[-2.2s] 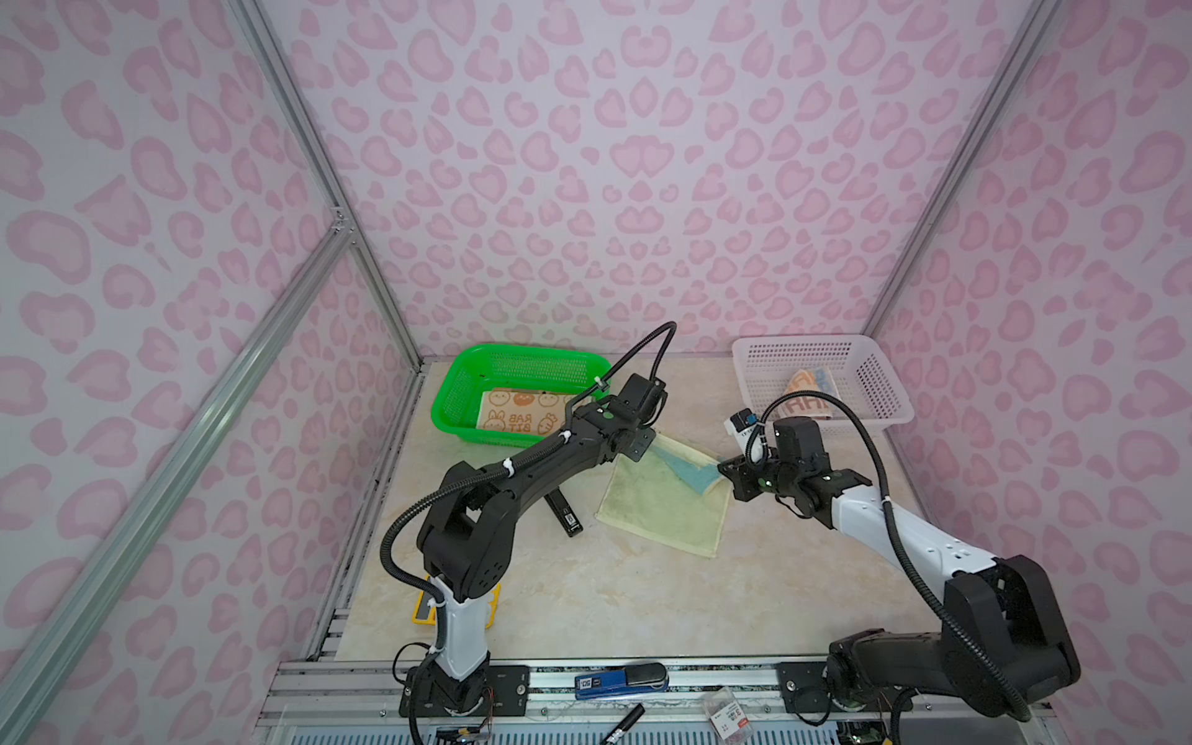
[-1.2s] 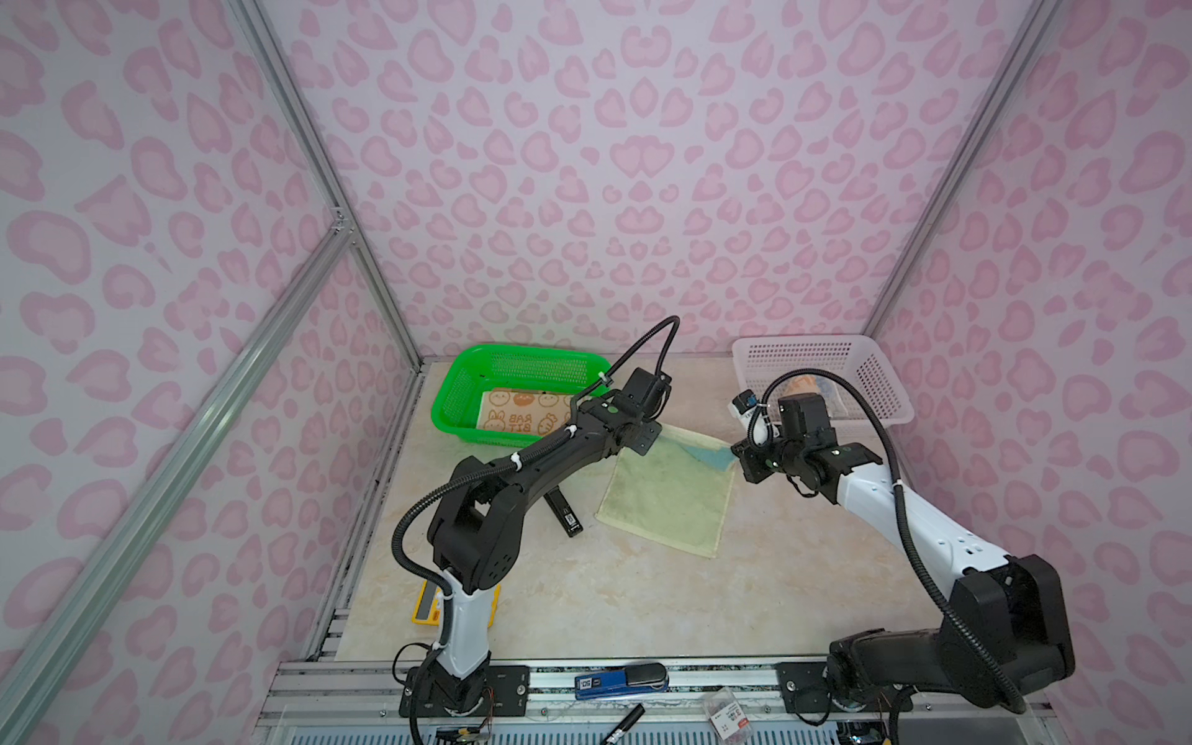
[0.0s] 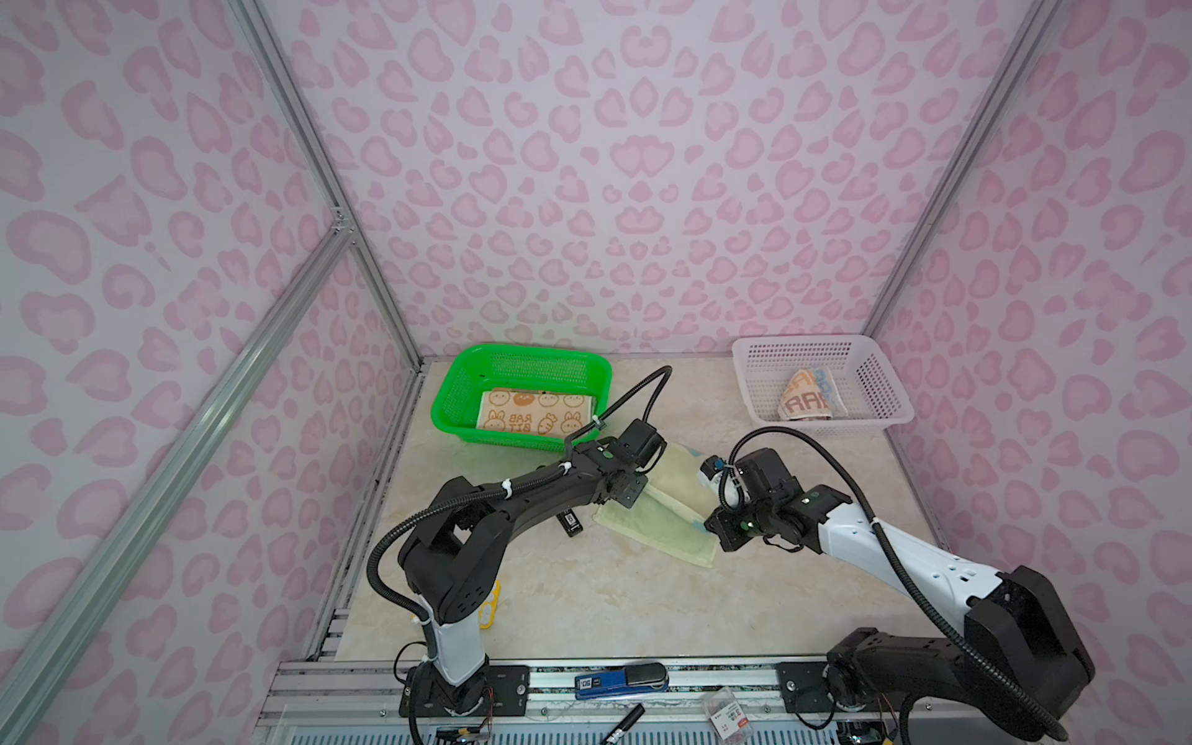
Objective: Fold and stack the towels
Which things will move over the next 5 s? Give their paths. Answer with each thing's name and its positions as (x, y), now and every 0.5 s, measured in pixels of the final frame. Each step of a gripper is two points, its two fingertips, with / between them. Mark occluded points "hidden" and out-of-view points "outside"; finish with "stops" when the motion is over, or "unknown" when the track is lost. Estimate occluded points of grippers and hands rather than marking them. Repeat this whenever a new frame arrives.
robot's left gripper: (616, 478)/(617, 478) (612, 493)/(613, 494) (583, 486)/(607, 502) (573, 464)/(617, 484) (596, 436)/(636, 453) (601, 427)/(640, 443) (621, 423)/(653, 437) (636, 435)/(655, 442) (651, 438)/(652, 438) (640, 443)/(641, 443) (635, 440)/(637, 441)
robot's right gripper: (708, 526)/(708, 526) (701, 550)/(701, 550) (691, 574)/(701, 570) (718, 529)/(738, 527) (743, 487)/(761, 493) (730, 485)/(739, 489) (739, 475)/(740, 475) stops

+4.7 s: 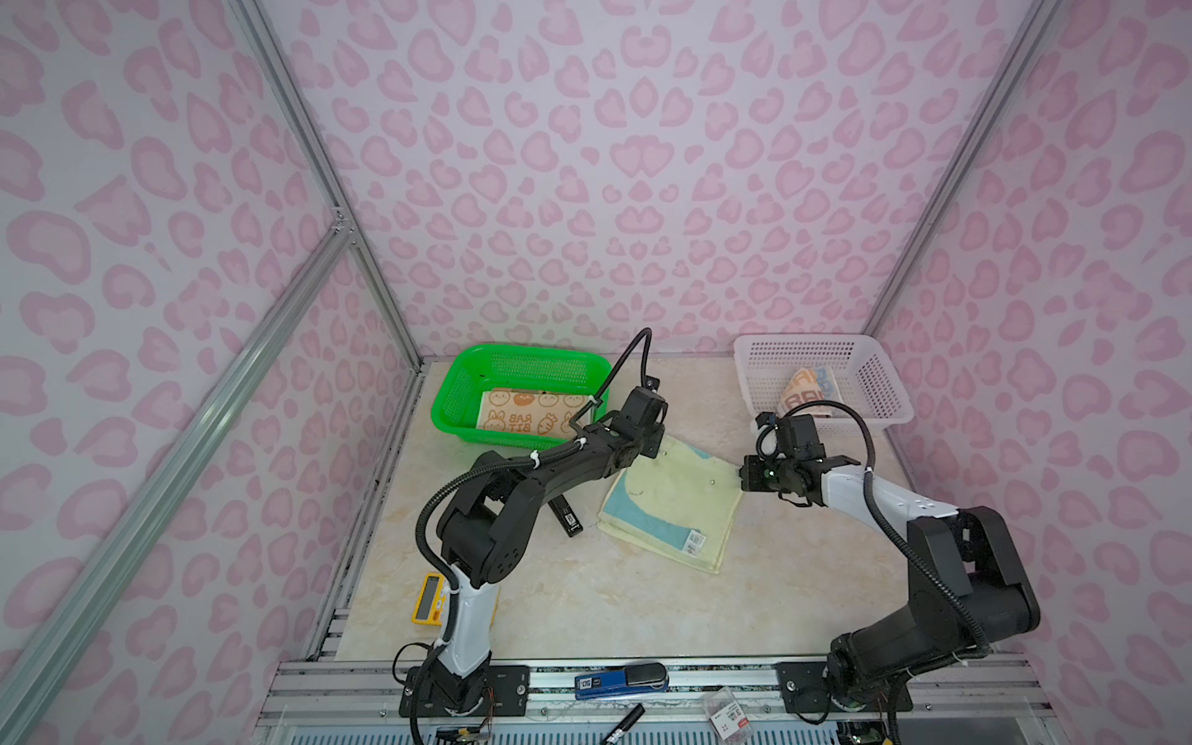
teal and yellow towel: (674, 505) (667, 512) (660, 524) (662, 533) (665, 543) (660, 552) (665, 549) (671, 543) (698, 526) (707, 521) (697, 521)
robot's left gripper: (642, 427)/(644, 428) (628, 444)/(629, 445) (620, 467)/(621, 467) (611, 492)/(613, 493) (601, 506)/(608, 509) (581, 493)/(619, 509) (586, 488)/(627, 505) (589, 489)/(632, 502) (595, 498)/(639, 507) (618, 516)/(656, 520) (636, 518)/(669, 520)
robot's right gripper: (743, 473)/(743, 473) (732, 487)/(732, 487) (725, 519)/(725, 519) (716, 551)/(716, 550) (707, 578)/(709, 578) (710, 567)/(732, 562) (718, 562)/(737, 562) (732, 537)/(732, 537) (747, 492)/(748, 492) (752, 490)/(760, 492) (728, 503)/(744, 502)

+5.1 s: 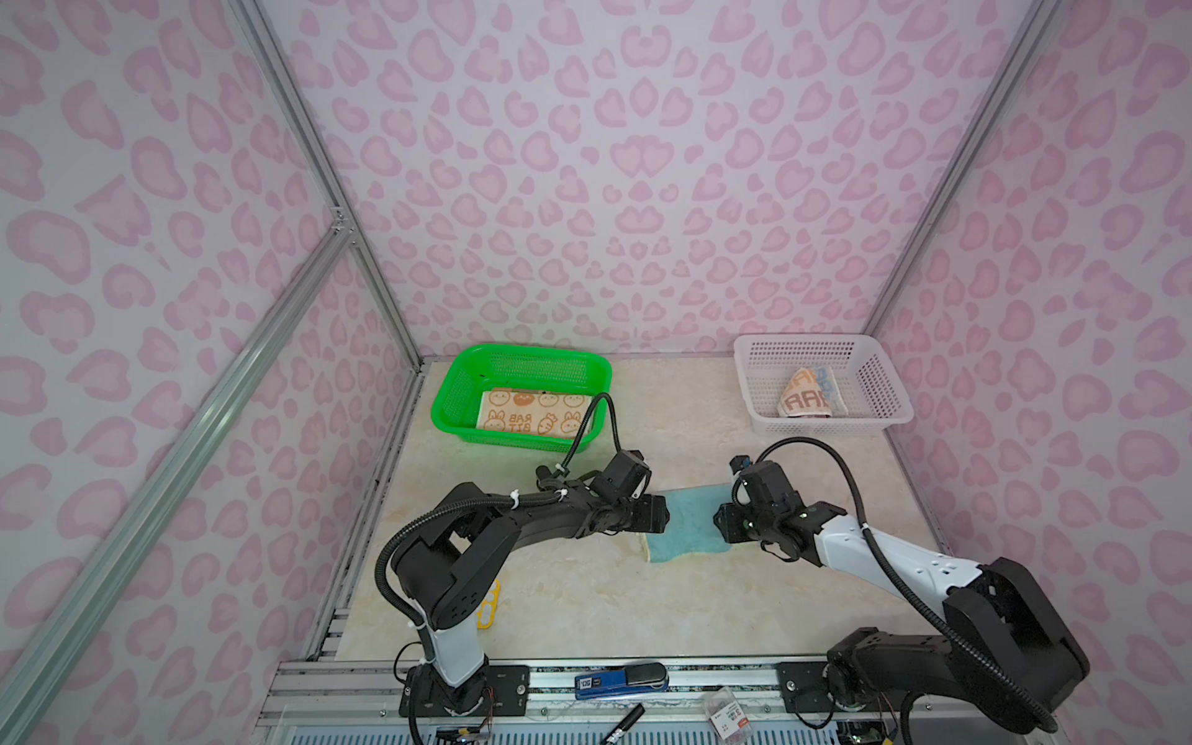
teal and yellow towel: (695, 521) (686, 514) (677, 506) (662, 486) (617, 419) (582, 407) (557, 404) (552, 408) stops
robot's left gripper: (635, 520)/(668, 522) (639, 527)/(667, 527) (654, 525)/(656, 525) (633, 473)/(635, 474) (594, 399)/(596, 400) (551, 387)/(554, 387) (512, 390)/(514, 391) (480, 382)/(519, 397) (499, 417)/(539, 424) (489, 375)/(535, 378) (557, 408)/(602, 417)
robot's right gripper: (716, 520)/(730, 518) (698, 523)/(703, 523) (693, 521)/(701, 521) (730, 500)/(747, 499) (744, 516)/(760, 515) (755, 517)/(771, 517) (777, 519)/(795, 520) (760, 512)/(779, 513) (736, 498)/(756, 497) (717, 485)/(738, 482) (752, 404)/(778, 405)

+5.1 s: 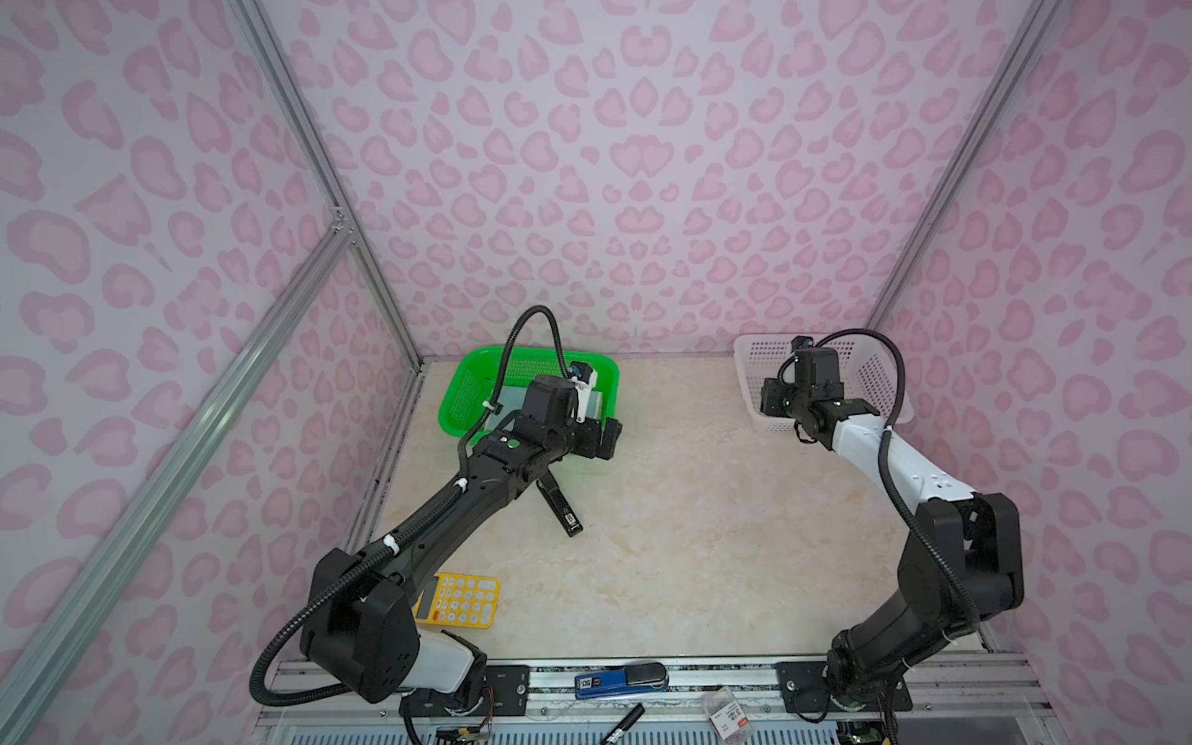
striped towel with RABBIT lettering: (810, 393) (810, 397) (807, 393) (785, 371) (721, 398) (656, 495) (670, 505) (667, 505) (661, 503) (670, 503) (678, 503)
robot's left gripper: (577, 417)/(621, 429) (629, 457)/(670, 478) (626, 461)/(667, 481) (611, 460)/(653, 479) (582, 457)/(628, 475) (557, 450)/(604, 469) (583, 468)/(623, 494) (574, 465)/(616, 489) (569, 465)/(612, 487) (572, 466)/(614, 489) (606, 466)/(638, 502)
robot's right gripper: (763, 390)/(789, 393) (788, 376)/(814, 382) (798, 398)/(798, 398) (794, 349)/(796, 349) (694, 408)/(695, 408) (661, 491)/(666, 490) (675, 499)/(693, 492) (679, 518)/(692, 507) (679, 545)/(690, 536) (686, 530)/(686, 530) (698, 502)/(699, 501)

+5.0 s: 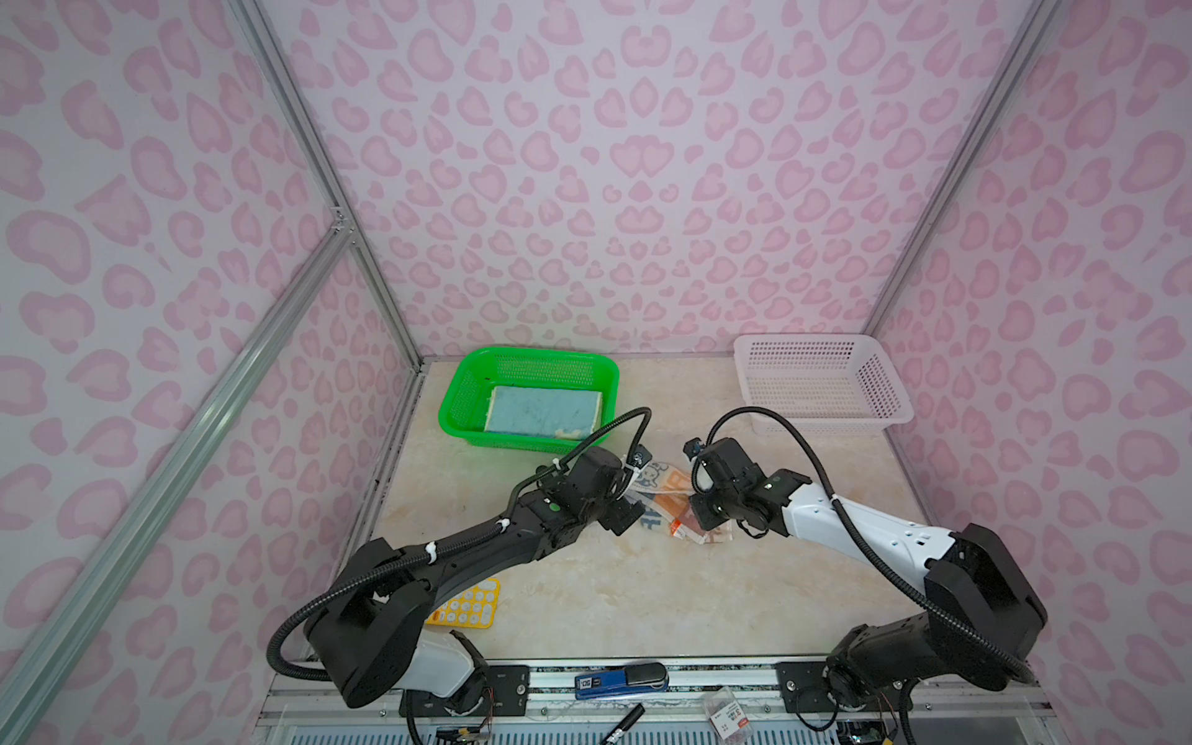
striped towel with RABBIT lettering: (678, 503) (677, 502) (676, 501) (677, 499) (678, 497) (678, 491) (681, 450) (692, 406) (685, 453) (677, 490) (689, 482)
robot's left gripper: (606, 466)/(638, 502) (636, 452)/(658, 491) (613, 441)/(632, 470) (618, 454)/(619, 456) (625, 449)/(626, 450) (625, 448)/(626, 449) (632, 384)/(633, 385) (637, 342)/(638, 343) (608, 363)/(610, 364) (630, 375)/(632, 376) (645, 373)/(646, 374)
robot's right gripper: (698, 502)/(699, 502) (708, 488)/(709, 488) (714, 485)/(715, 484) (708, 500)/(708, 500) (693, 502)/(705, 498) (709, 491)/(710, 491) (748, 414)/(748, 414) (785, 347)/(785, 347) (777, 382)/(778, 381) (784, 393)/(784, 393) (764, 407)/(764, 407)

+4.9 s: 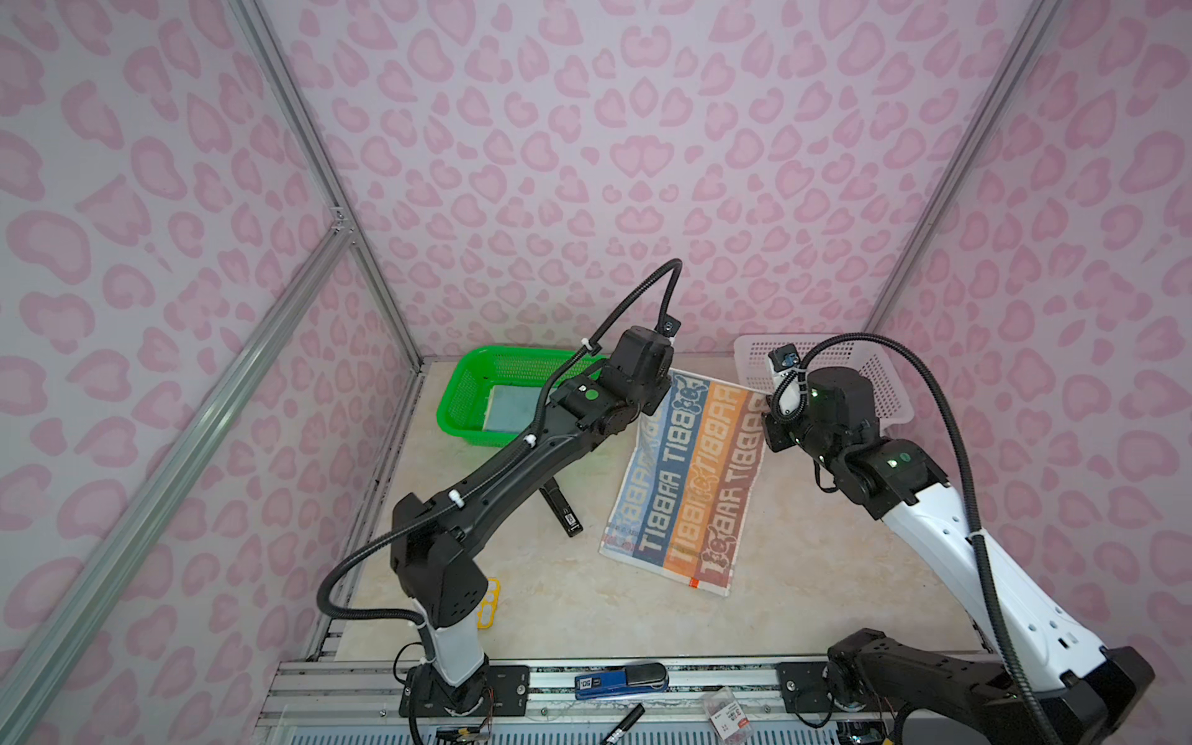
striped towel with RABBIT lettering: (691, 481) (682, 486) (677, 498) (675, 510) (674, 520) (672, 523) (678, 523) (674, 521) (673, 522) (670, 526) (663, 533)
robot's left gripper: (642, 367)/(644, 368) (641, 386)/(642, 387) (630, 410)/(632, 411) (620, 443)/(621, 444) (620, 460)/(621, 461) (614, 493)/(615, 494) (609, 517)/(614, 520) (587, 510)/(604, 521) (579, 501)/(597, 510) (572, 494)/(589, 503) (554, 483)/(573, 490)
robot's right gripper: (770, 398)/(770, 398) (750, 422)/(750, 421) (744, 446)/(744, 446) (732, 497)/(732, 497) (734, 514)/(735, 514) (726, 546)/(726, 546) (715, 580)/(715, 580) (701, 593)/(712, 587) (680, 581)/(693, 574) (623, 577)/(637, 564) (619, 586)/(632, 568)

